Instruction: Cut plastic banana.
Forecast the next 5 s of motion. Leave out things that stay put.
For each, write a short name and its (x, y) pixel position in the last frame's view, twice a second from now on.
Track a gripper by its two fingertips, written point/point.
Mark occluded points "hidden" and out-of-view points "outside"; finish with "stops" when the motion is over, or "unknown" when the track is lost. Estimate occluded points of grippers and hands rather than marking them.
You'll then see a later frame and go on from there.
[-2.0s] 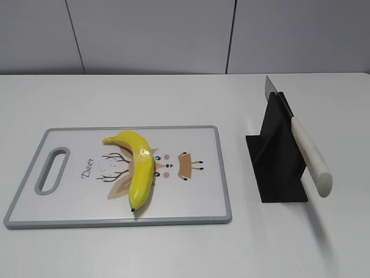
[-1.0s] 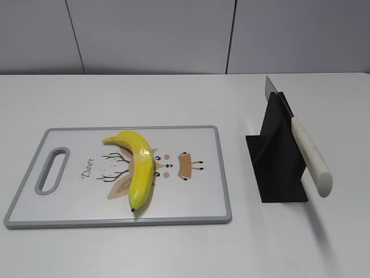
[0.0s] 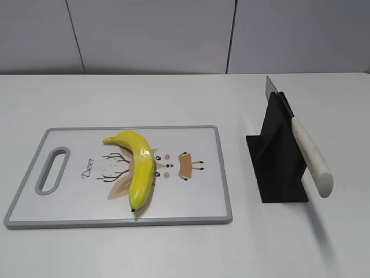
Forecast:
white-handled kitchen knife: (297, 131) (297, 131) (297, 131) (297, 131) (300, 130) (309, 116) (315, 78) (293, 45) (256, 52) (195, 79) (164, 74)
robot's left gripper: outside outside outside outside outside outside outside outside outside (28, 4)/(32, 37) (92, 60)/(89, 89)
robot's right gripper: outside (352, 156)/outside (298, 172)/(336, 165) (297, 185)/(319, 180) (306, 183)/(319, 181) (322, 158)/(335, 156) (340, 114)/(354, 112) (338, 84)/(350, 78) (318, 85)/(325, 75) (264, 105)/(264, 94) (222, 86)/(222, 77)

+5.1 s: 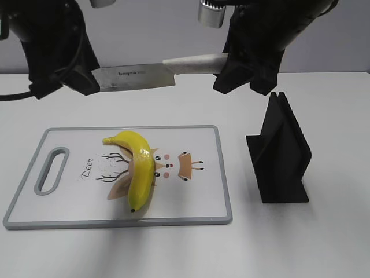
white-handled kitchen knife: (160, 73) (160, 84) (153, 74) (153, 75) (158, 134) (160, 141) (154, 77) (154, 67) (160, 73) (178, 70) (215, 62)
robot's left gripper: (94, 64)/(91, 92) (96, 67)/(92, 90) (94, 73)/(89, 99) (89, 85)/(89, 85) (110, 126)/(110, 126) (119, 151)/(119, 151) (98, 82)/(98, 82) (90, 64)/(90, 66) (96, 37)/(97, 74) outside/(22, 3) outside
robot's right gripper: (221, 87)/(221, 78) (221, 94)/(221, 85) (214, 86)/(214, 77) (214, 87)/(213, 78) (211, 135)/(211, 128) (216, 171)/(215, 164) (214, 105)/(214, 96) (215, 89)/(215, 80) (212, 90)/(213, 82) (225, 85)/(228, 78) (245, 80)/(253, 76)

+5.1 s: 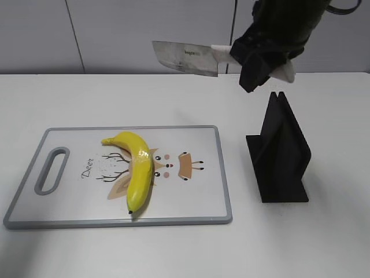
white-handled kitchen knife: (221, 61) (269, 64) (310, 81) (322, 104) (314, 114) (308, 121) (300, 136) stops
robot's right gripper: (248, 84)/(256, 80) (281, 117)/(291, 113) (335, 120)/(349, 119) (336, 145)/(349, 145) (321, 151)/(333, 151) (314, 157)/(326, 157) (289, 153)/(336, 150) (359, 186)/outside outside outside outside

